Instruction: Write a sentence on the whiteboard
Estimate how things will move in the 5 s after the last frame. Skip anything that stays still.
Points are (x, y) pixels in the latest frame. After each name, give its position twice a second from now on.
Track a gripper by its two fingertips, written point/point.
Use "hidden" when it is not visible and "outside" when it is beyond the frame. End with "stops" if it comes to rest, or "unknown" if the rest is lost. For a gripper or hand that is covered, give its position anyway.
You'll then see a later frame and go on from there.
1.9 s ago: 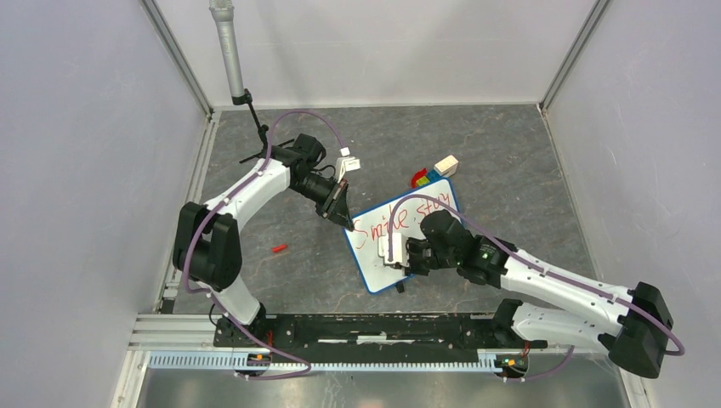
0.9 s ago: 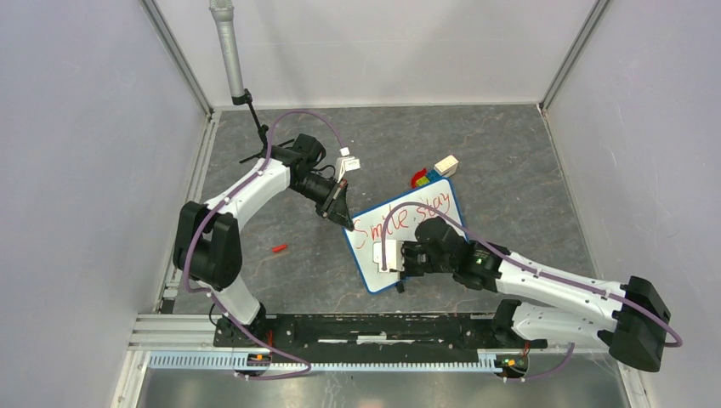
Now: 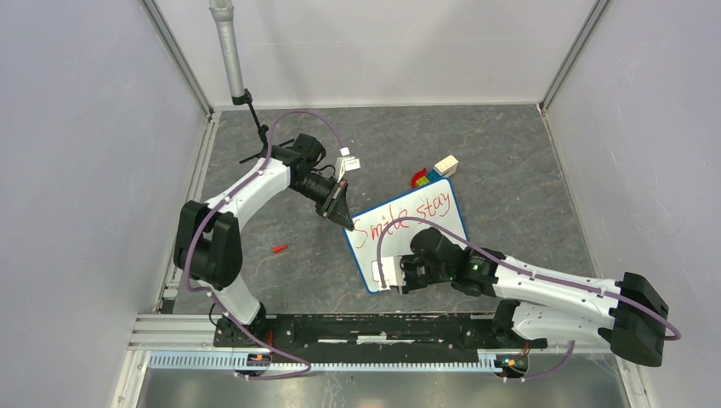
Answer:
robot's right gripper: (392, 274)/(392, 272) (393, 272)/(392, 270) (394, 267)/(394, 265) (398, 269)/(398, 267) (394, 274)/(393, 272) (396, 268)/(396, 266) (398, 264)/(398, 262) (401, 265)/(401, 263) (403, 271)/(403, 269) (402, 266)/(402, 264) (405, 261)/(405, 259)

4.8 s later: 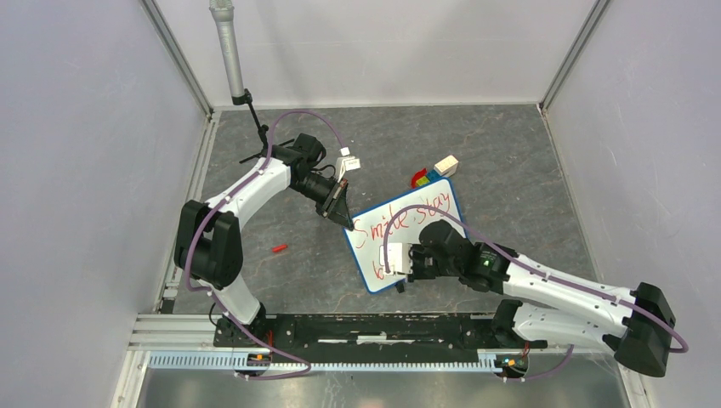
white marker with red ink: (400, 260) (403, 261) (402, 260) (403, 261) (403, 261) (402, 260) (402, 260) (410, 255) stops
robot's right gripper: (403, 262)/(403, 260) (406, 264)/(406, 262) (409, 258)/(409, 256) (409, 265)/(409, 263) (408, 262)/(408, 260) (404, 253)/(404, 251) (407, 256)/(407, 254) (413, 252)/(414, 250) stops

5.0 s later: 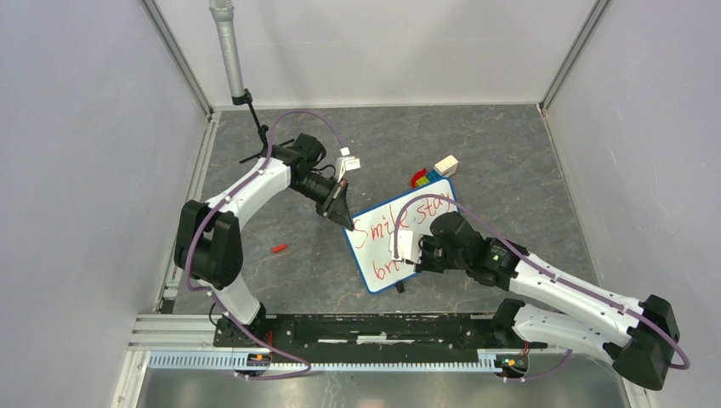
robot's right gripper: (412, 255)/(413, 253) (413, 259)/(413, 257) (416, 255)/(416, 253) (416, 258)/(416, 256) (416, 272)/(416, 270) (413, 257)/(413, 255) (419, 245)/(419, 243) (419, 257)/(419, 255) (420, 259)/(420, 257) (420, 252)/(420, 250) (422, 253)/(423, 251)

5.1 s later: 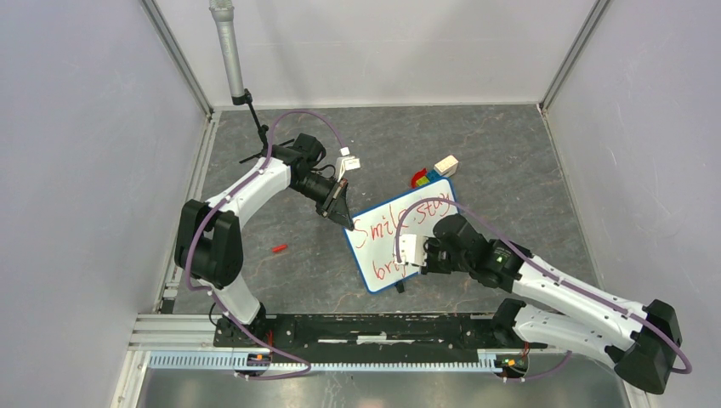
robot's left gripper: (354, 228)/(354, 228) (354, 228)/(354, 228) (354, 228)/(354, 228) (354, 228)/(354, 228) (354, 228)/(354, 228) (354, 228)/(354, 228) (354, 228)/(354, 228) (354, 228)/(354, 228) (354, 228)/(354, 228) (354, 228)/(354, 228) (350, 214)/(356, 220)
robot's right gripper: (422, 255)/(423, 253) (423, 255)/(423, 253) (424, 249)/(424, 247) (429, 244)/(429, 242) (424, 239)/(425, 237) (424, 244)/(424, 242) (427, 255)/(427, 253) (429, 253)/(429, 251) (432, 250)/(432, 248) (432, 251)/(432, 249) (421, 241)/(421, 239)

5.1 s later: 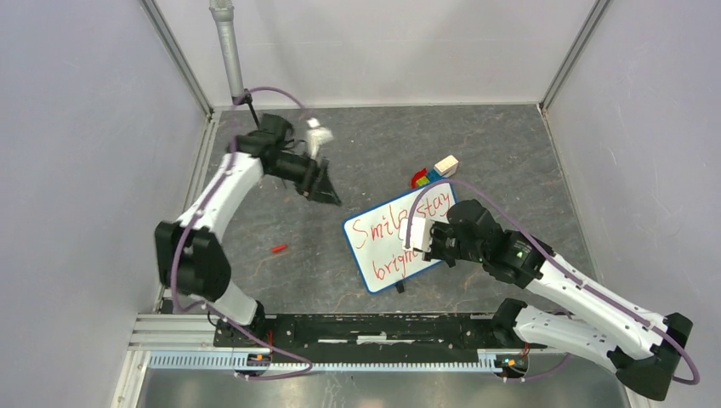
white marker with red ink: (424, 246) (414, 235) (404, 229) (396, 224) (384, 215) (376, 213) (374, 222) (371, 229) stops
red marker cap: (279, 248) (279, 248) (279, 248) (283, 248) (301, 234) (325, 224) (336, 236) (340, 237) (342, 237) (344, 239) (348, 239)
robot's left gripper: (333, 195)/(341, 202) (267, 228)/(277, 236) (270, 241)/(276, 255) (280, 245)/(281, 248) (295, 234)/(295, 234) (325, 228)/(325, 228) (336, 238)/(336, 238) (338, 240)/(338, 240) (341, 239)/(341, 239) (342, 242)/(342, 242) (347, 239)/(347, 239)
robot's right gripper: (418, 238)/(418, 236) (406, 235)/(406, 232) (393, 229)/(393, 227) (386, 222)/(387, 220) (381, 209)/(382, 207) (374, 211)/(374, 209) (372, 221)/(372, 219) (373, 225)/(373, 223) stops

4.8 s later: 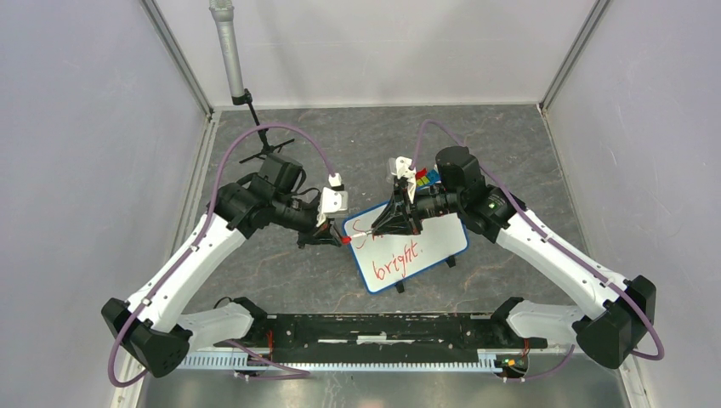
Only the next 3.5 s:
white marker with red ink: (370, 232) (375, 232) (377, 237) (365, 216) (353, 195) (322, 189) (291, 220) (286, 225)
red marker cap: (345, 240) (353, 238) (357, 243) (346, 227) (335, 211) (307, 207) (279, 234) (275, 238)
robot's left gripper: (343, 242)/(343, 242) (352, 240)/(352, 240) (356, 246)/(356, 246) (356, 254)/(356, 254) (352, 228)/(352, 228) (303, 207)/(303, 207) (276, 243)/(276, 243) (267, 243)/(273, 246)
robot's right gripper: (372, 229)/(372, 227) (369, 231)/(369, 229) (370, 237)/(370, 235) (369, 246)/(369, 244) (379, 224)/(380, 203) (418, 180)/(433, 151) (463, 195)/(483, 174) (466, 204)/(485, 183)

